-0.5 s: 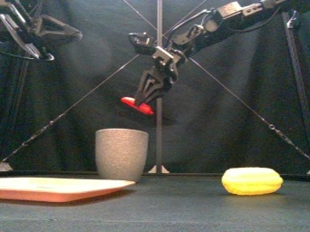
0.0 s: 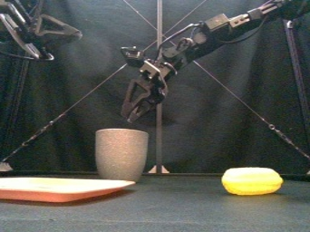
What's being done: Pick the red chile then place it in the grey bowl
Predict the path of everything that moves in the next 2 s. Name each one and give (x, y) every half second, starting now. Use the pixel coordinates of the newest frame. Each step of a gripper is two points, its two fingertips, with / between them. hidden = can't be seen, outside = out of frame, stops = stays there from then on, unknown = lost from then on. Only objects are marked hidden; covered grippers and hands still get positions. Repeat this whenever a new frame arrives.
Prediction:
right gripper: (123, 116)/(130, 122) (165, 55)/(166, 70) (231, 20)/(222, 39) (265, 21)/(250, 41) (265, 21)/(250, 41)

